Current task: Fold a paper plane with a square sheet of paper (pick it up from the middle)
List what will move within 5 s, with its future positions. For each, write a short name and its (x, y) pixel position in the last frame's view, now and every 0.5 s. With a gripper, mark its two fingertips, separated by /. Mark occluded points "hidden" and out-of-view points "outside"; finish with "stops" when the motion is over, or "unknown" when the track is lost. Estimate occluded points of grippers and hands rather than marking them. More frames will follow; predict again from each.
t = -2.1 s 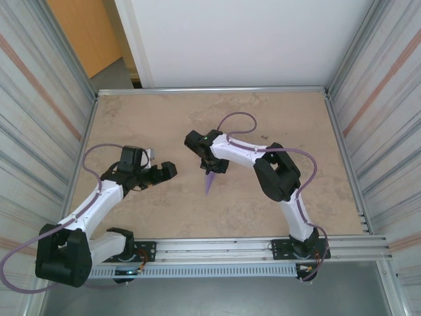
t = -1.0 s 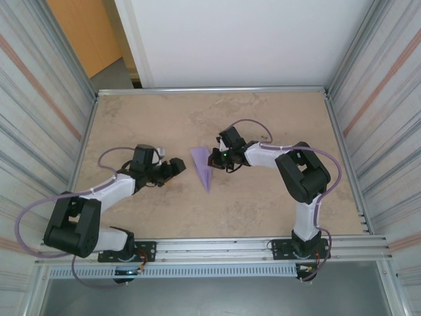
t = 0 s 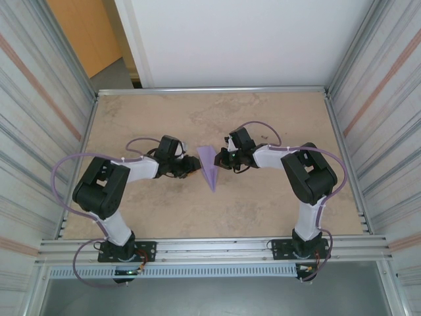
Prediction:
robot's left gripper: (197, 170)/(201, 167) (200, 169)/(204, 167) (202, 168)/(206, 166) (207, 165)/(207, 164) (201, 164)/(201, 164) (199, 169)/(199, 169) stops
robot's right gripper: (214, 162)/(215, 163) (215, 164)/(217, 164) (218, 166)/(219, 167) (219, 166)/(220, 166) (220, 160)/(221, 161) (221, 164)/(223, 165) (213, 166)/(220, 168) (206, 174)/(214, 174) (203, 177)/(212, 178) (206, 177)/(211, 177) (207, 178)/(210, 179)

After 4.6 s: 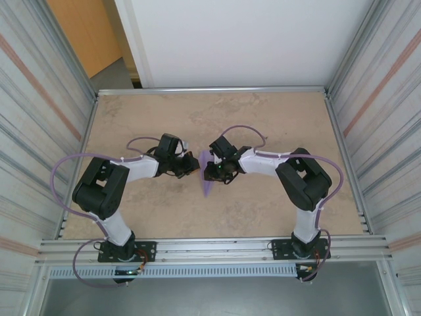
purple paper plane: (207, 171) (208, 170) (211, 166) (217, 156) (223, 147) (225, 141) (224, 139) (225, 137) (227, 136) stops
robot's left gripper: (200, 167)/(200, 167) (200, 168)/(201, 167) (184, 164)/(191, 159) (168, 168)/(180, 161) (166, 169)/(180, 161) (165, 170)/(181, 161) (165, 171)/(180, 162) (165, 170)/(180, 161) (160, 160)/(177, 152) (137, 145)/(159, 136) (114, 156)/(137, 148)
robot's right gripper: (206, 177)/(211, 178) (207, 178)/(210, 178) (215, 168)/(216, 168) (229, 145)/(231, 145) (228, 149)/(232, 148) (225, 149)/(233, 148) (226, 146)/(235, 146) (226, 144)/(235, 144) (226, 139)/(237, 139) (253, 118)/(275, 122) (305, 143)/(327, 155)

